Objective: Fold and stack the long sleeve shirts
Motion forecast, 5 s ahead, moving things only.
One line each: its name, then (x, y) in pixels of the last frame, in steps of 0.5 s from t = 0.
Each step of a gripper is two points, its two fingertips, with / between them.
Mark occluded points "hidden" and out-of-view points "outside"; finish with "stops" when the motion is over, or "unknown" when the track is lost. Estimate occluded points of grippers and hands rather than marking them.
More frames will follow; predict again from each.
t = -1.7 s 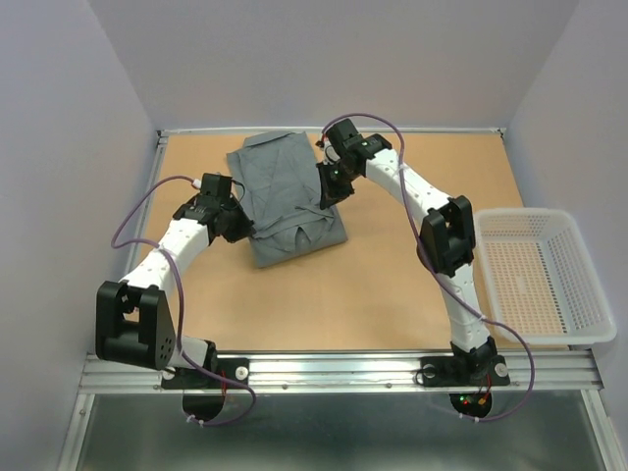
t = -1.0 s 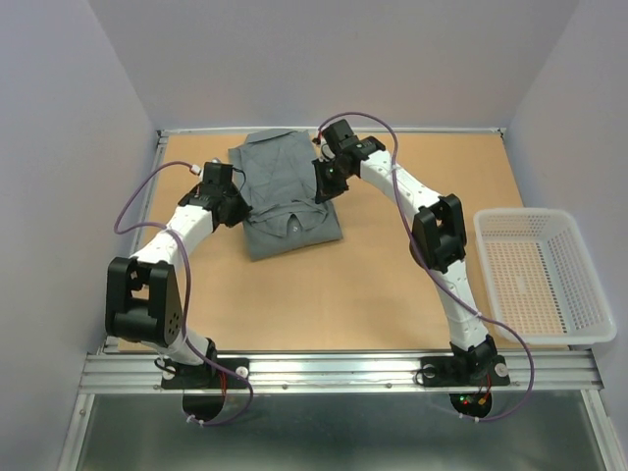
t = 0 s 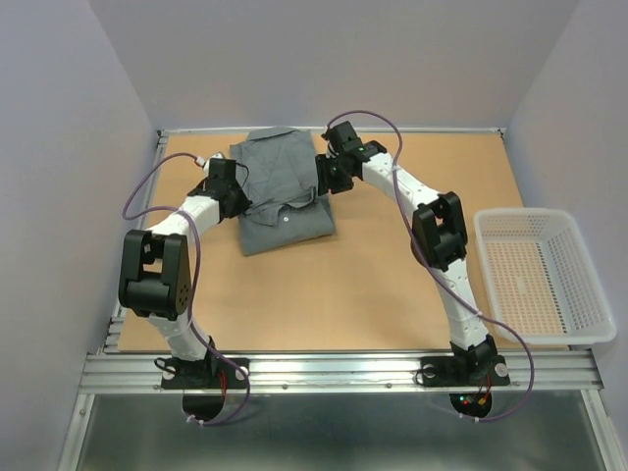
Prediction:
robot's left gripper: (243, 207)/(245, 207) (246, 198)/(249, 197) (237, 187)/(258, 177) (229, 196)/(251, 183) (252, 224)/(273, 212) (254, 236)/(275, 225) (254, 233)/(275, 223) (255, 228)/(278, 219) (257, 193)/(280, 183) (260, 220)/(279, 209) (258, 227)/(274, 216)
robot's right gripper: (319, 194)/(330, 193) (323, 202)/(338, 201) (322, 220)/(335, 222) (321, 206)/(333, 205) (314, 184)/(323, 184) (313, 192)/(319, 193) (313, 187)/(313, 187) (317, 172)/(317, 172) (313, 162)/(327, 165) (287, 214)/(297, 221) (308, 212)/(315, 220)

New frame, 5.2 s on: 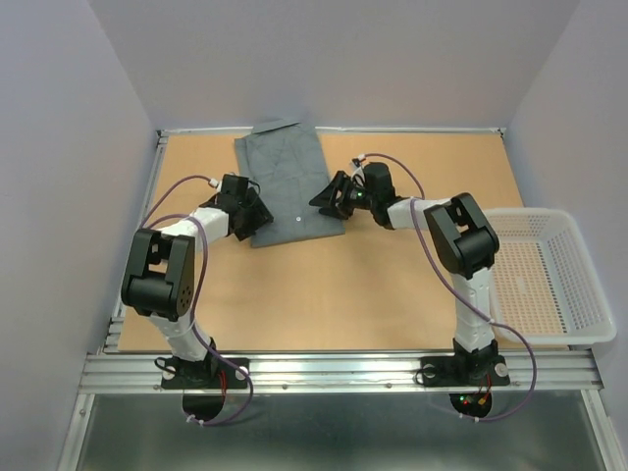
grey long sleeve shirt: (289, 184) (289, 184) (288, 189) (280, 216) (273, 234) (273, 233) (273, 233) (273, 233) (273, 233) (286, 228) (297, 225)
robot's left gripper: (255, 232)/(271, 220) (262, 182)/(280, 172) (259, 206)/(273, 195) (246, 247)/(264, 234) (243, 233)/(260, 219) (239, 243)/(252, 229) (235, 241)/(249, 227) (263, 219)/(290, 217) (258, 251)/(280, 243) (249, 255)/(268, 242) (258, 223)/(278, 213)
robot's right gripper: (310, 203)/(318, 210) (316, 161)/(324, 166) (318, 196)/(326, 201) (317, 244)/(323, 245) (292, 205)/(297, 205) (299, 227)/(304, 229) (290, 241)/(295, 241) (313, 240)/(327, 238) (300, 255)/(309, 254) (292, 275)/(299, 274) (294, 277)/(302, 274)

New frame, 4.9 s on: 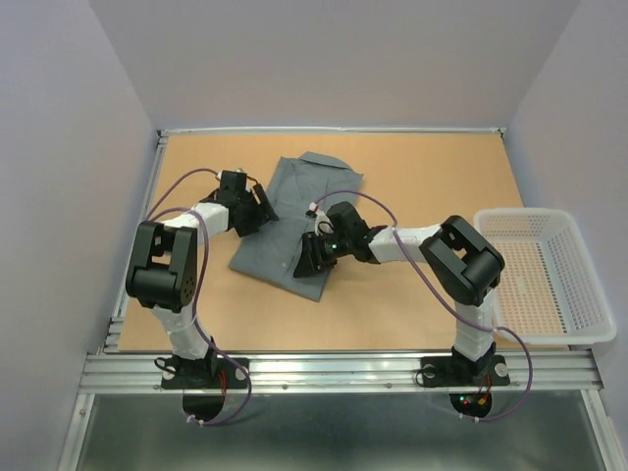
grey long sleeve shirt: (297, 225) (297, 225) (302, 222) (312, 230) stops
robot's left gripper: (257, 229)/(276, 218) (244, 218)/(264, 204) (249, 253)/(263, 241) (242, 211)/(260, 200) (189, 215)/(212, 194) (185, 254)/(206, 231) (198, 264)/(218, 242) (227, 270)/(244, 248) (236, 261)/(248, 239) (248, 256)/(256, 237) (252, 249)/(252, 249)
robot's right gripper: (295, 277)/(302, 275) (302, 250)/(310, 247) (314, 255)/(322, 252) (285, 281)/(293, 275) (267, 291)/(280, 267) (261, 305)/(267, 280) (271, 283)/(271, 282) (267, 277)/(267, 277) (263, 266)/(263, 266) (262, 268)/(262, 268) (260, 271)/(263, 267)

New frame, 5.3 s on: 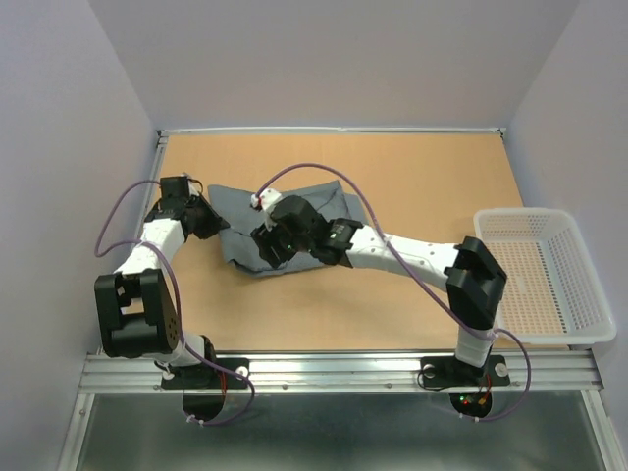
grey long sleeve shirt: (285, 229) (271, 231) (266, 231) (267, 231) (273, 233) (280, 235) (291, 234) (294, 233) (297, 236) (298, 235) (303, 235)
robot's left gripper: (226, 227)/(226, 227) (208, 220)/(208, 220) (204, 216)/(205, 216) (213, 213)/(215, 212) (235, 205)/(236, 204) (251, 211)/(253, 211) (271, 213)/(273, 212) (290, 209)/(292, 209) (309, 231)/(310, 230) (305, 226)/(307, 226) (311, 205)/(331, 203)
robot's right gripper: (263, 253)/(276, 239) (301, 234)/(308, 231) (276, 246)/(278, 246) (256, 256)/(257, 256) (240, 266)/(241, 266) (273, 239)/(281, 239) (317, 241)/(324, 241) (321, 253)/(322, 253) (319, 253)/(323, 254) (324, 251)/(332, 254) (335, 222)/(348, 224)

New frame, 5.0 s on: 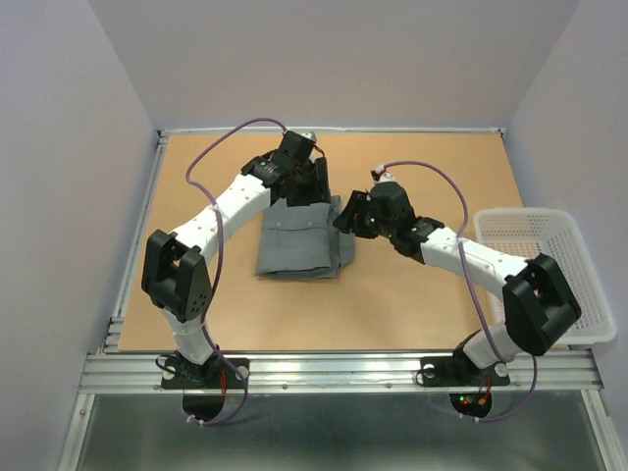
grey long sleeve shirt: (303, 235) (303, 235) (303, 235) (305, 235) (309, 237) (315, 237) (317, 238) stops
robot's left gripper: (311, 204)/(331, 201) (281, 216)/(297, 211) (266, 219)/(284, 214) (265, 224)/(282, 219) (275, 221)/(291, 216) (282, 232)/(296, 226) (291, 224)/(304, 219) (293, 240)/(305, 235) (291, 231)/(304, 227) (293, 273)/(296, 272) (286, 272)/(290, 271)
robot's right gripper: (335, 221)/(348, 224) (326, 224)/(343, 227) (314, 215)/(331, 222) (324, 223)/(325, 223) (331, 234)/(331, 234) (339, 234)/(339, 234) (345, 239)/(345, 239) (345, 237)/(346, 238) (330, 221)/(345, 224) (329, 267)/(332, 269) (337, 264)/(340, 265)

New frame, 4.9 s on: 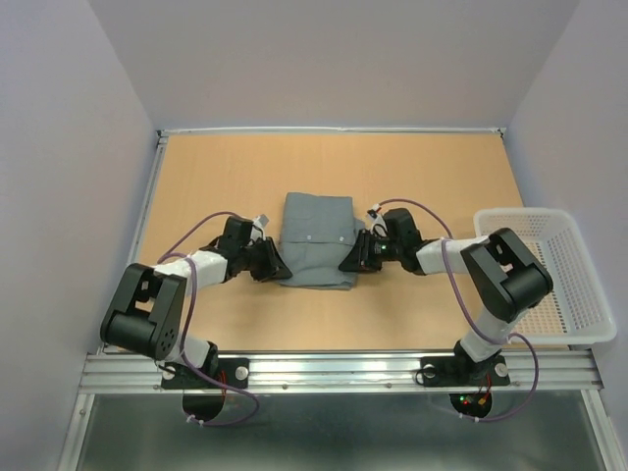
robot's left gripper: (287, 275)/(291, 273) (285, 280)/(288, 278) (270, 281)/(277, 278) (279, 202)/(295, 193) (297, 200)/(307, 193) (287, 200)/(298, 192) (302, 229)/(313, 224) (293, 248)/(303, 240) (295, 255)/(307, 249) (282, 271)/(293, 265) (275, 268)/(291, 265)
robot's right gripper: (338, 268)/(341, 269) (330, 273)/(332, 273) (342, 278)/(344, 278) (328, 177)/(337, 180) (327, 193)/(332, 200) (340, 177)/(345, 183) (330, 209)/(334, 215) (342, 226)/(347, 232) (320, 236)/(325, 240) (334, 252)/(339, 256) (332, 248)/(339, 250)

